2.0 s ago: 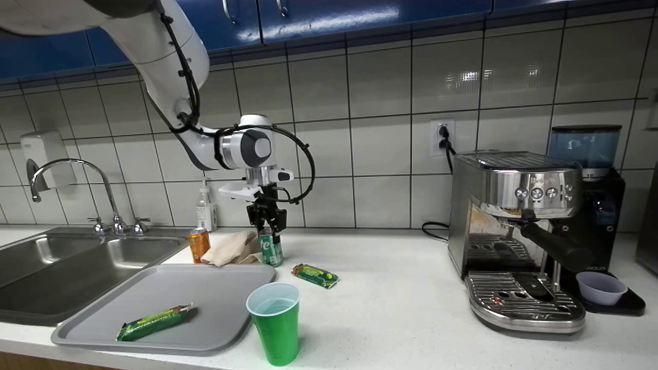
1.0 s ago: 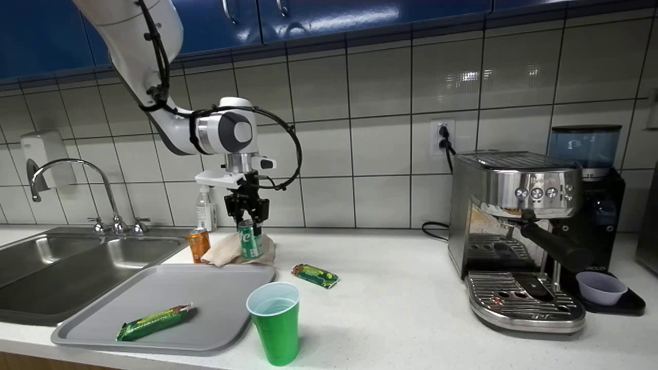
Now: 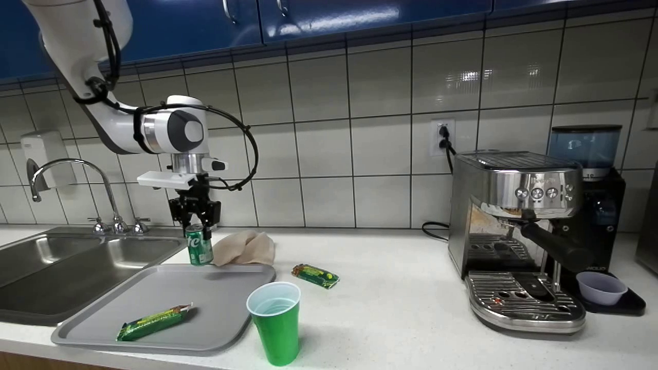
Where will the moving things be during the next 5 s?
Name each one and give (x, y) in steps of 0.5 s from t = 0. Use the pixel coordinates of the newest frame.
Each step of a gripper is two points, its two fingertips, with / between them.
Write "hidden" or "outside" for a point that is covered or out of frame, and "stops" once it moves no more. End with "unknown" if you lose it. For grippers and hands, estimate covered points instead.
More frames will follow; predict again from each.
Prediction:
green soda can: (199, 246) (180, 249) (164, 254) (156, 263) (153, 270) stops
gripper: (208, 239)/(189, 237) (189, 241)/(169, 240) (173, 246)/(152, 245) (166, 256)/(144, 256) (162, 262)/(140, 263) (163, 264)/(141, 265) (167, 263)/(138, 264) (170, 258)/(137, 259) (174, 249)/(141, 250) (185, 239)/(153, 239) (202, 239)/(172, 238)

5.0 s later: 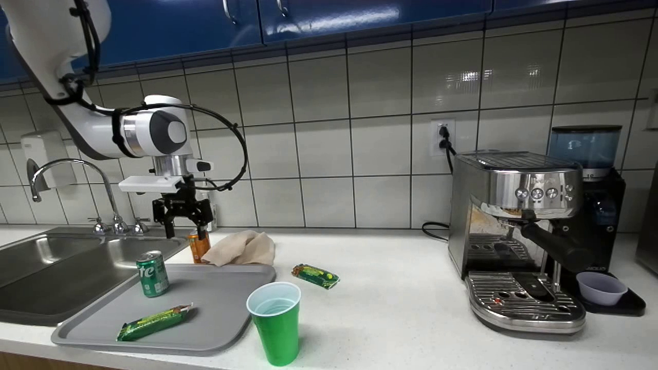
gripper: (202, 239)/(172, 238) (219, 240)/(190, 239) (234, 242)/(206, 240) (249, 245)/(223, 243) (256, 250)/(230, 246) (256, 250)/(230, 246) (261, 255)/(238, 251) (279, 258)/(261, 251) (292, 264)/(281, 255) (300, 271)/(295, 260) (306, 274)/(306, 263)

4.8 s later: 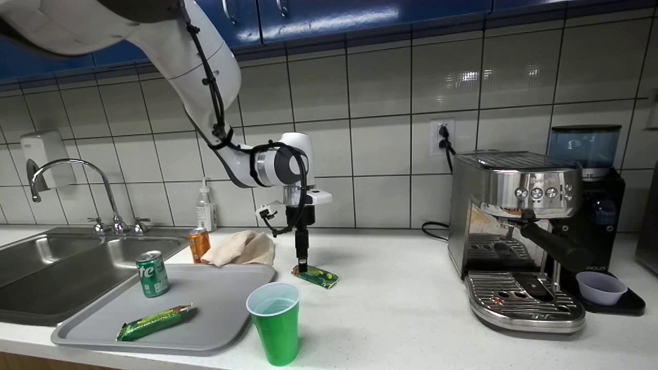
green granola bar: (315, 275) (315, 275) (315, 275) (315, 275) (315, 275) (315, 273) (314, 271) (304, 265) (283, 260) (257, 260) (242, 264)
gripper: (305, 272)/(303, 261) (307, 278)/(310, 266) (307, 281)/(312, 269) (309, 280)/(313, 270) (311, 278)/(313, 273) (311, 277)/(313, 272) (310, 275)/(312, 270) (301, 268)/(302, 263) (280, 264)/(280, 260) (253, 264)/(253, 259) (234, 267)/(233, 263)

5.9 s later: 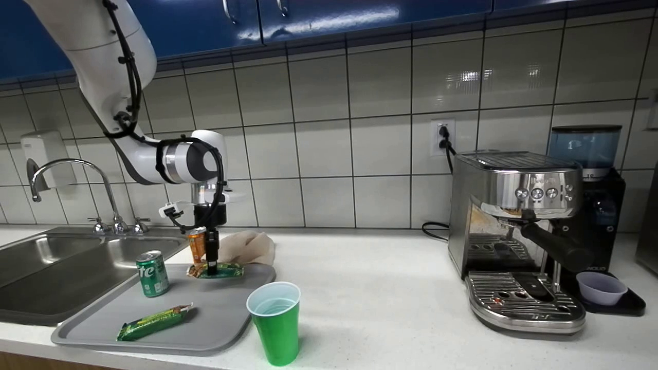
green granola bar: (215, 270) (215, 285) stops
gripper: (213, 275)/(212, 271) (214, 275)/(212, 269) (217, 272)/(213, 264) (227, 271)/(220, 262) (239, 273)/(230, 264) (247, 278)/(237, 267) (256, 280)/(247, 268) (260, 270)/(251, 258) (270, 263)/(259, 251) stops

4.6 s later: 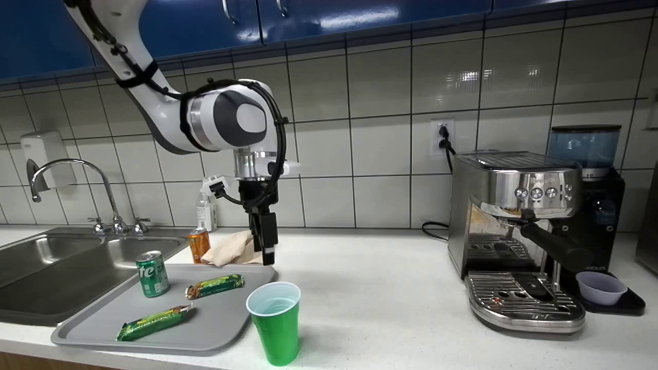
green plastic cup: (276, 323) (276, 323) (276, 323) (276, 323) (276, 323) (275, 323) (274, 321) (272, 318) (268, 307) (263, 296) (256, 286)
gripper: (270, 264)/(259, 252) (272, 259)/(260, 247) (271, 259)/(260, 246) (267, 271)/(256, 256) (267, 280)/(256, 264) (270, 294)/(258, 276) (271, 300)/(260, 283) (269, 301)/(264, 294) (268, 296)/(268, 295) (269, 283)/(268, 282) (252, 270)/(251, 269)

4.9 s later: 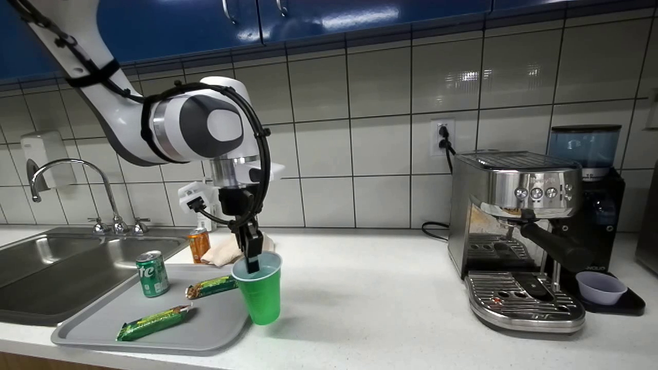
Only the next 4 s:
green plastic cup: (259, 287) (233, 279) (211, 282) (210, 287) (209, 292) (208, 295) stops
gripper: (255, 272)/(254, 271) (227, 265)/(226, 264) (203, 268)/(202, 267) (201, 276)/(200, 275) (202, 279)/(201, 279) (204, 281)/(198, 278) (209, 277)/(192, 270) (209, 256)/(187, 248) (206, 244)/(177, 238)

